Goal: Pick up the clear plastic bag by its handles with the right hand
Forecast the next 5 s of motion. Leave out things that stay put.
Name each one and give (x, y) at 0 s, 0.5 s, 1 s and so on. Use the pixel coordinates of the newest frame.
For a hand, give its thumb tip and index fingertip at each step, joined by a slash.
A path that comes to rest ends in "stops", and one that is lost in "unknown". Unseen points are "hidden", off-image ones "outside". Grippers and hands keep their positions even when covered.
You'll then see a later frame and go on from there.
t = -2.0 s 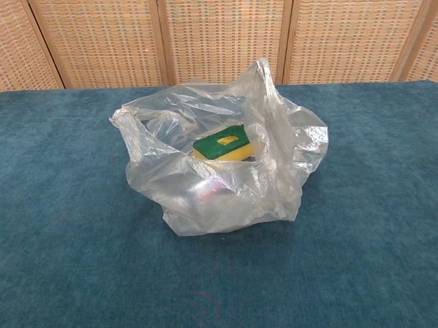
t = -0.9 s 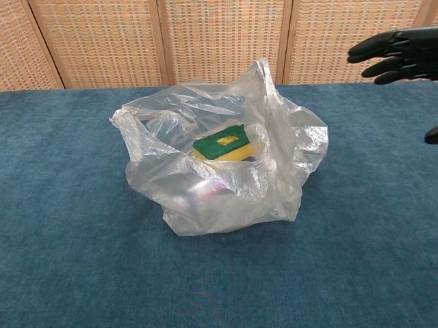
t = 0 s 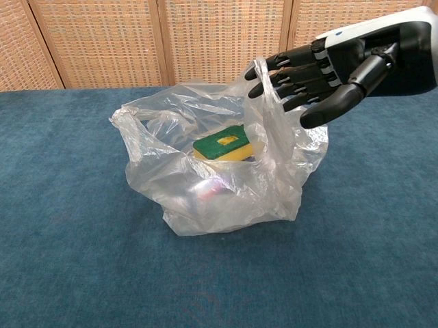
clear plastic bag: (220, 156) (220, 156) (218, 150) (216, 143) (220, 148) (221, 148) (222, 146) (223, 146) (225, 144) (224, 136) (222, 129)
left robot hand: outside outside outside outside outside (50, 128)/(90, 55) (92, 138)/(132, 75) (139, 109)/(158, 87) (151, 89)/(157, 81) (159, 50)/(168, 35) (173, 3)/(182, 0)
right robot hand: (302, 122)/(246, 77) (251, 114)/(214, 85) (228, 13)/(197, 44) (236, 0)/(200, 0) (283, 0)/(240, 22) (348, 3)/(268, 22) (383, 4)/(281, 14) (380, 3)/(279, 16) (328, 0)/(275, 27) (337, 0)/(273, 15) (283, 0)/(247, 18)

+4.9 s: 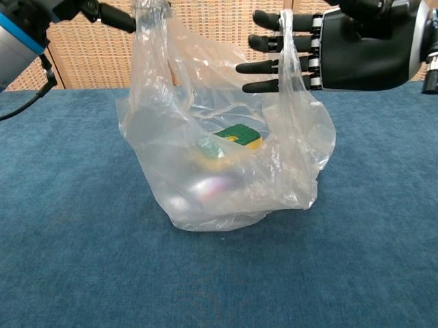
clear plastic bag: (222, 130) (223, 127) (223, 128) (221, 130) (222, 131) (222, 131) (222, 132) (222, 131) (224, 132) (228, 134) (230, 134)
left robot hand: (170, 4)/(179, 0) (186, 0)/(193, 0) (196, 2)/(203, 0) (203, 0)/(210, 0) (205, 0)/(212, 0) (210, 2)/(217, 0) (211, 3)/(220, 0) (215, 4)/(224, 0) (210, 7)/(219, 0) (200, 22)/(212, 0) (173, 37)/(188, 0)
right robot hand: (291, 0)/(254, 16) (250, 0)/(220, 27) (227, 0)/(197, 21) (208, 0)/(179, 25) (199, 0)/(170, 28) (189, 0)/(164, 31) (184, 0)/(160, 32) (183, 0)/(158, 31) (189, 0)/(163, 31) (206, 0)/(177, 31) (226, 0)/(191, 30)

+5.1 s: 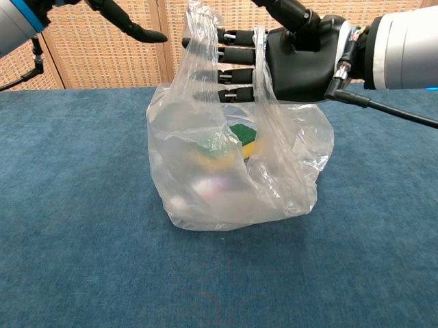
clear plastic bag: (231, 134) (231, 129) (231, 126) (234, 120) (238, 117) (243, 115) (247, 110) stops
left robot hand: (166, 39)/(181, 0) (92, 23)/(113, 0) (48, 18)/(68, 0) outside outside outside outside outside outside outside outside
right robot hand: (229, 0)/(193, 29) (246, 0)/(203, 11) (252, 0)/(205, 5) (262, 0)/(212, 1) (274, 0)/(224, 0) (282, 0)/(232, 0) (281, 0)/(235, 0) (275, 0)/(235, 0) (269, 0)/(235, 0) (264, 0)/(234, 0) (255, 0)/(229, 0)

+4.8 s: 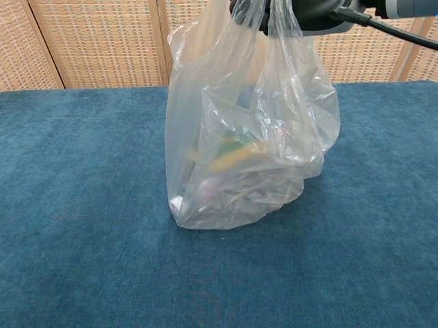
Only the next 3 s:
clear plastic bag: (246, 110) (247, 113) (250, 112) (259, 118) (257, 114) (277, 87) (293, 65)
green and yellow sponge: (229, 146) (229, 146) (229, 146) (229, 146) (229, 146) (255, 128) (276, 114)
small bottle with white cap: (214, 184) (214, 184) (214, 184) (214, 184) (214, 184) (265, 164) (306, 147)
right robot hand: (259, 0)/(231, 0) (250, 0)/(226, 0) (243, 0)/(222, 0) (267, 0)/(250, 0) (277, 0)/(264, 0) outside outside

